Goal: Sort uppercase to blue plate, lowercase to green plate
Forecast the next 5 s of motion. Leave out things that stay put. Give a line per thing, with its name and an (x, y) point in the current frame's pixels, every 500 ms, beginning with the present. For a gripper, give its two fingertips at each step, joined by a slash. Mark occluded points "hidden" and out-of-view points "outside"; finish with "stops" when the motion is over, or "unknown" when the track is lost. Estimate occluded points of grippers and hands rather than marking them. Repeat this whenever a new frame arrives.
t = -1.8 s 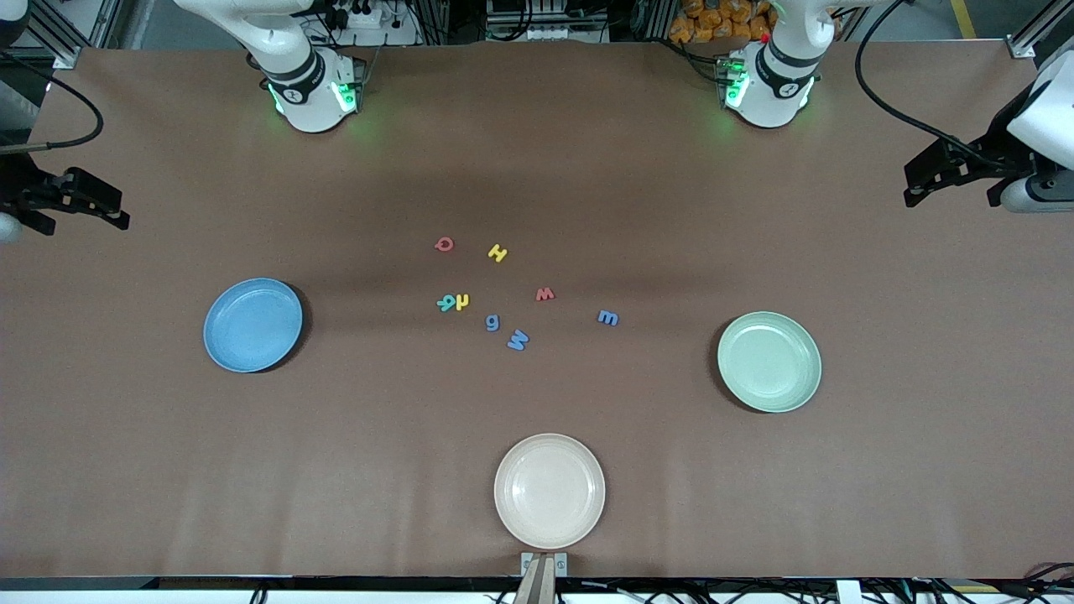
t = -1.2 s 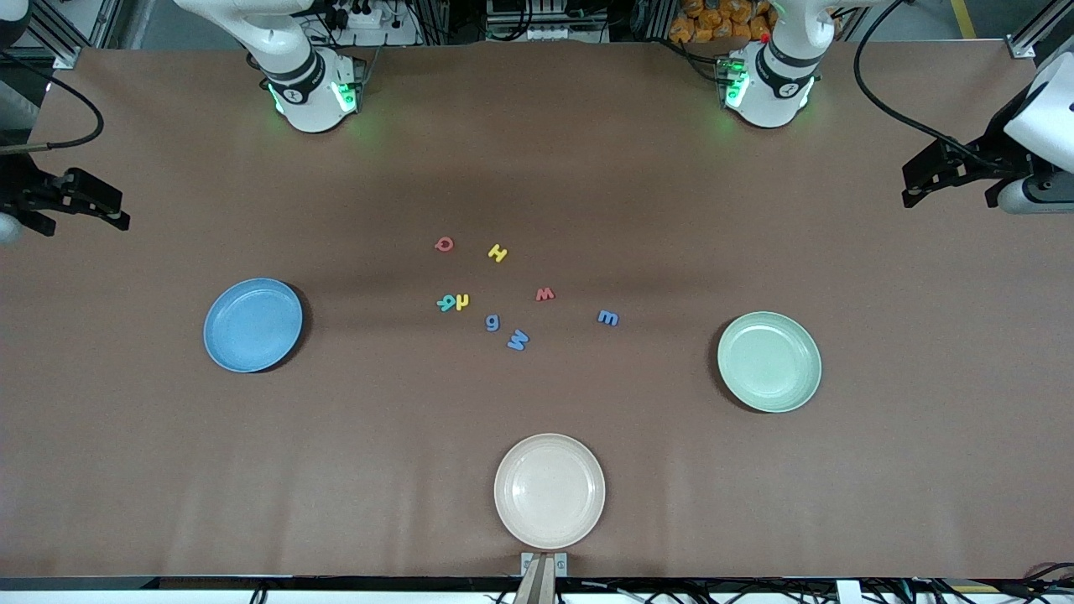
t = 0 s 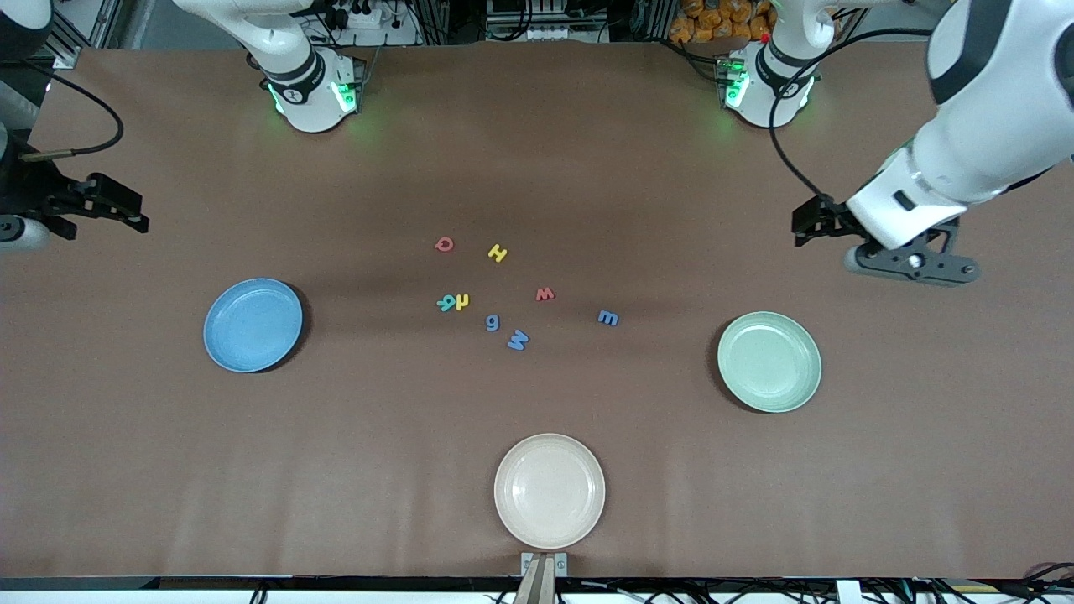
robot's left gripper: (799, 243)/(863, 252) (722, 264)/(778, 280) (655, 273)/(705, 287) (626, 284)/(671, 298) (596, 286)/(641, 295) (586, 292)/(630, 300) (589, 301)/(632, 309) (594, 315)/(636, 324) (591, 316)/(633, 325) (591, 316)/(631, 325) (596, 320)/(623, 326)
robot's right gripper: (81, 234)/(147, 228) (148, 240)/(211, 236) (256, 262)/(312, 262) (344, 271)/(391, 275) (377, 266)/(419, 274) (404, 255)/(444, 264) (411, 249)/(451, 256) (420, 244)/(457, 251) (427, 240)/(461, 247) stops

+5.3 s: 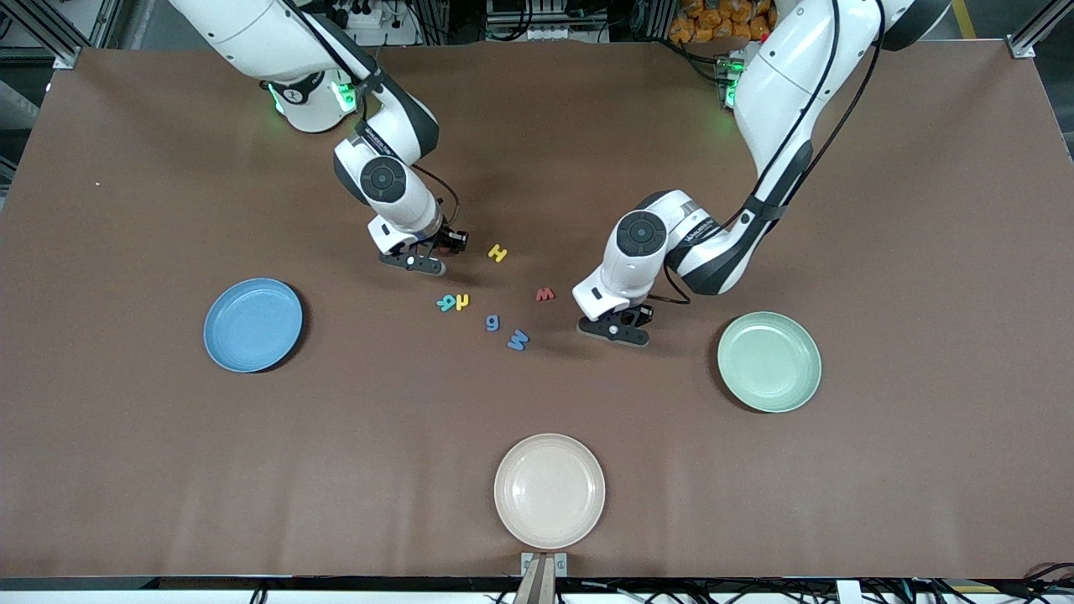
robot's left gripper: (600, 322)/(618, 326) (601, 329)/(619, 333) (639, 341)/(660, 343) (706, 356)/(727, 357) (748, 364)/(769, 365) (763, 366)/(783, 366) (765, 369)/(784, 368) (740, 376)/(785, 376) (645, 358)/(694, 360) (562, 329)/(610, 327) (518, 317)/(564, 314)
robot's right gripper: (435, 245)/(456, 249) (437, 245)/(455, 249) (437, 245)/(454, 249) (438, 245)/(453, 247) (438, 245)/(453, 247) (433, 247)/(447, 249) (418, 261)/(433, 261) (353, 294)/(369, 292) (262, 324)/(278, 318) (228, 336)/(244, 328) (228, 337)/(251, 326)

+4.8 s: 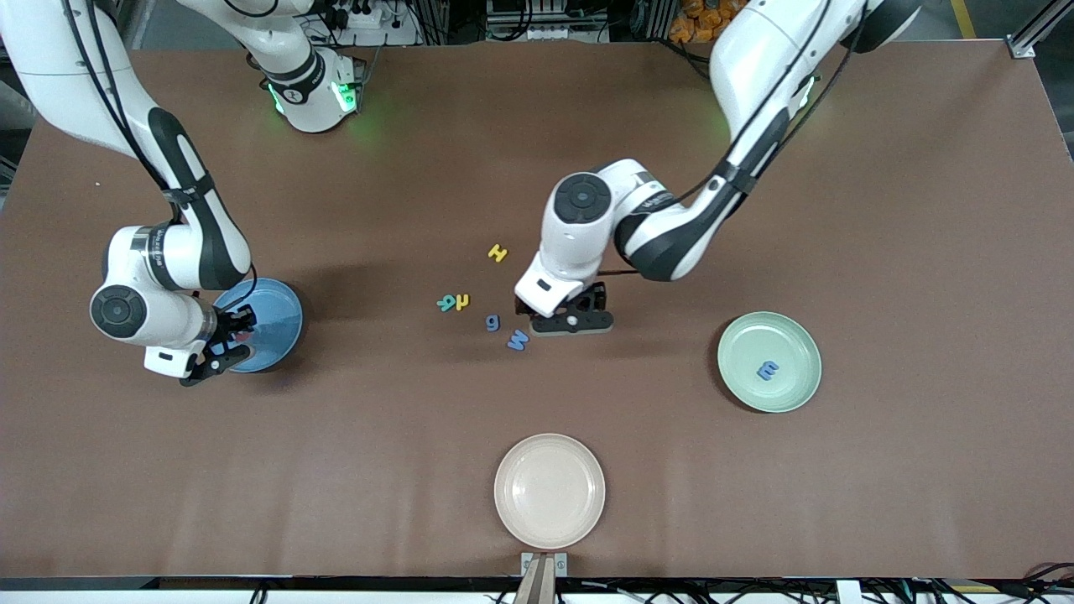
robot's left gripper: (533, 319)/(580, 316) (493, 315)/(540, 310) (474, 312)/(519, 307) (467, 317)/(508, 313) (478, 324)/(510, 321) (480, 324)/(509, 321) (482, 324)/(507, 322) (488, 325)/(500, 324) (492, 328)/(504, 327) (532, 352)/(545, 350) (608, 378)/(623, 376)
robot's right gripper: (231, 336)/(249, 327) (229, 338)/(254, 325) (274, 329)/(300, 322) (322, 319)/(348, 317) (341, 316)/(361, 317) (367, 309)/(385, 316) (387, 302)/(404, 313) (407, 293)/(422, 307) (422, 292)/(436, 308) (431, 295)/(445, 311) (433, 293)/(447, 309)

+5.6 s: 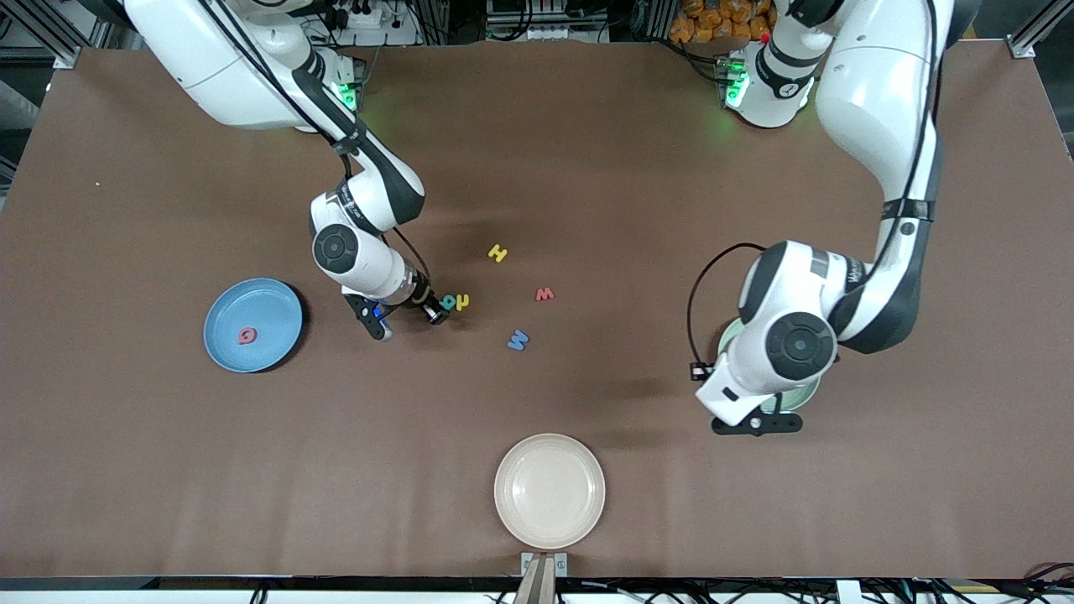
teal letter R: (446, 302) (446, 302) (446, 302) (446, 302) (446, 302) (446, 302) (444, 302) (435, 302) (408, 303) (365, 306) (317, 307)
robot's left gripper: (713, 377)/(728, 376) (733, 364)/(746, 364) (742, 351)/(755, 351) (732, 355)/(764, 354) (723, 360)/(771, 359) (676, 346)/(726, 346) (616, 320)/(665, 324) (568, 298)/(613, 311) (520, 297)/(564, 311) (482, 291)/(527, 299) (461, 298)/(500, 302)
robot's right gripper: (431, 296)/(444, 314) (435, 295)/(449, 312) (435, 297)/(448, 312) (436, 297)/(447, 309) (437, 298)/(445, 307) (437, 298)/(445, 307) (436, 300)/(444, 309) (424, 303)/(434, 311) (398, 307)/(409, 313) (358, 308)/(371, 312) (295, 315)/(309, 315)

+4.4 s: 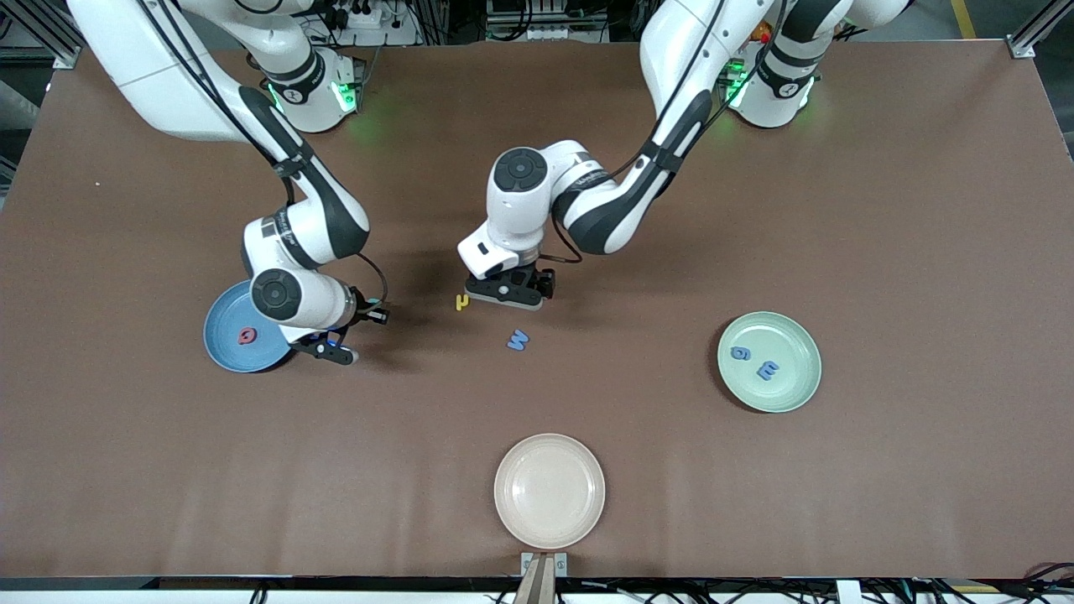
teal letter R: (374, 305) (317, 307) hidden hidden hidden hidden hidden hidden hidden hidden hidden
robot's left gripper: (488, 292)/(533, 301) (463, 297)/(503, 302) (446, 297)/(482, 299) (444, 299)/(475, 301) (445, 302)/(473, 304) stops
robot's right gripper: (365, 309)/(378, 313) (306, 314)/(319, 315) (244, 317)/(258, 315) (246, 321)/(266, 318) (246, 321)/(273, 319) (270, 316)/(297, 320) (297, 312)/(323, 318) (315, 312)/(340, 318) (328, 319)/(352, 324) (340, 320)/(365, 325) (334, 317)/(374, 327)

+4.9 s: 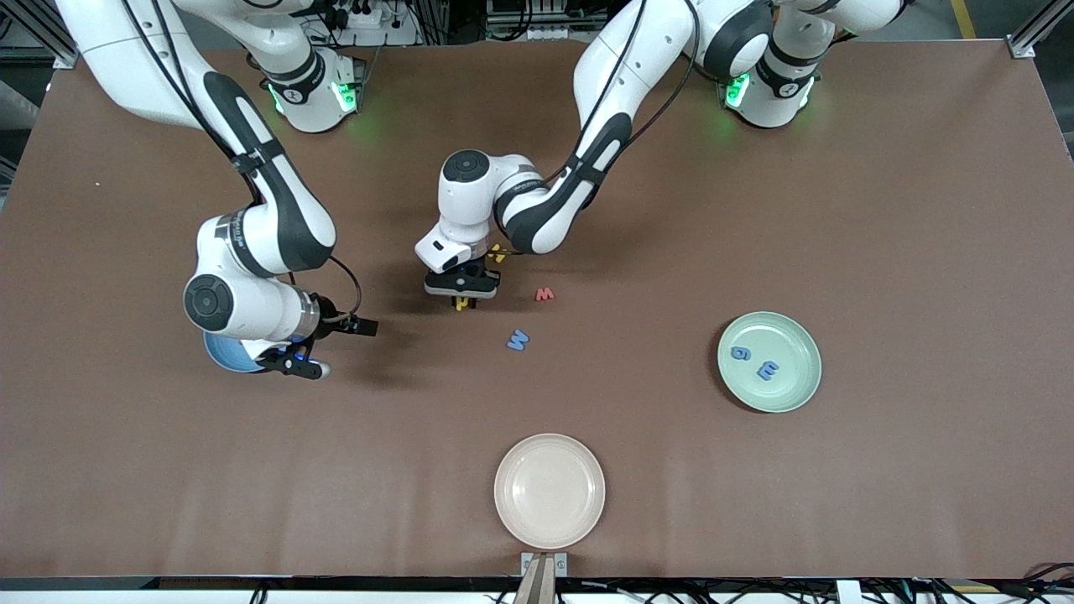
yellow lowercase letter h: (461, 302) (461, 302) (463, 303) (465, 305) (512, 331) hidden hidden hidden (757, 347) stops
robot's left gripper: (453, 302)/(471, 304) (454, 303)/(470, 304) (455, 303)/(467, 304) (458, 306)/(471, 306) (511, 332)/(525, 331) (631, 346)/(647, 347) (734, 363)/(749, 365) (777, 358)/(790, 358) (749, 356)/(787, 358) (698, 348)/(748, 351) (620, 324)/(668, 320)
robot's right gripper: (333, 318)/(373, 327) (336, 317)/(376, 327) (336, 317)/(376, 327) (336, 317)/(376, 327) (351, 310)/(391, 324) (400, 294)/(436, 316) (440, 270)/(473, 296) (465, 252)/(496, 279) (476, 242)/(506, 269) stops

